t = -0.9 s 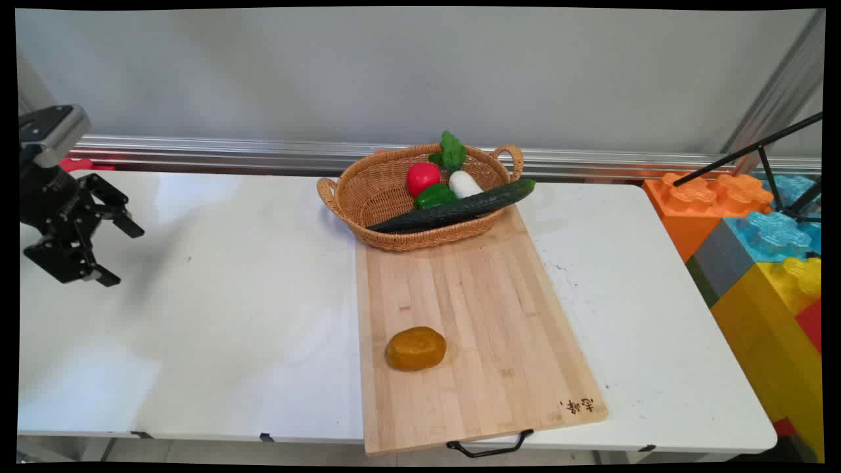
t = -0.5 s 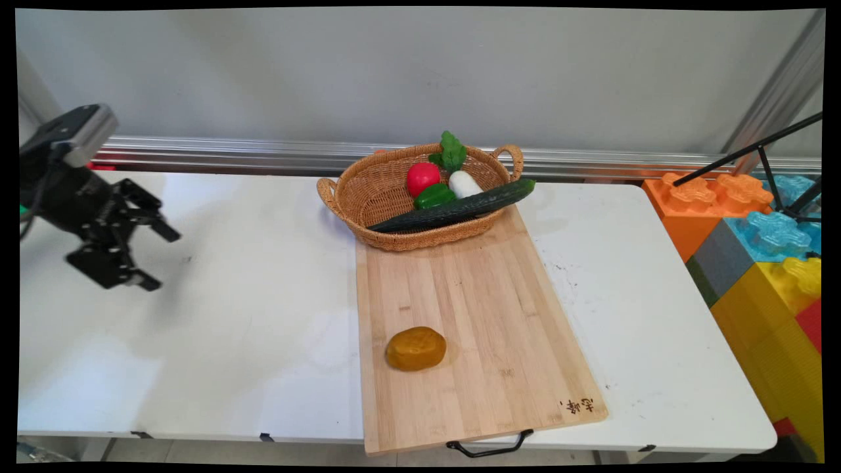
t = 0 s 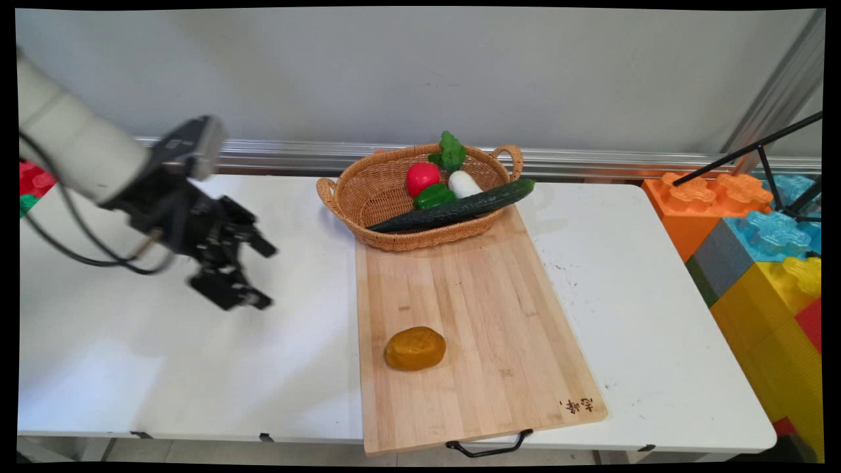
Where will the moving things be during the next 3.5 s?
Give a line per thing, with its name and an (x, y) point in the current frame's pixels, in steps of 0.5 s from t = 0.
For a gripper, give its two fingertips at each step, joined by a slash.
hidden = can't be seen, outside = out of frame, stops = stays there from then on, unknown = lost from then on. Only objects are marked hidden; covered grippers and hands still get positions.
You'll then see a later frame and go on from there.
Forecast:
brown potato: (415, 348) (415, 348) (415, 348) (415, 348) (419, 346) (429, 305) (419, 213) (389, 170)
black robot gripper: (269, 304)/(275, 252) (348, 330)/(344, 278) (389, 356)/(381, 306) (411, 367)/(401, 322) (419, 360)/(413, 332) (429, 319)/(419, 292) (422, 222)/(411, 199) (394, 180)/(386, 161)

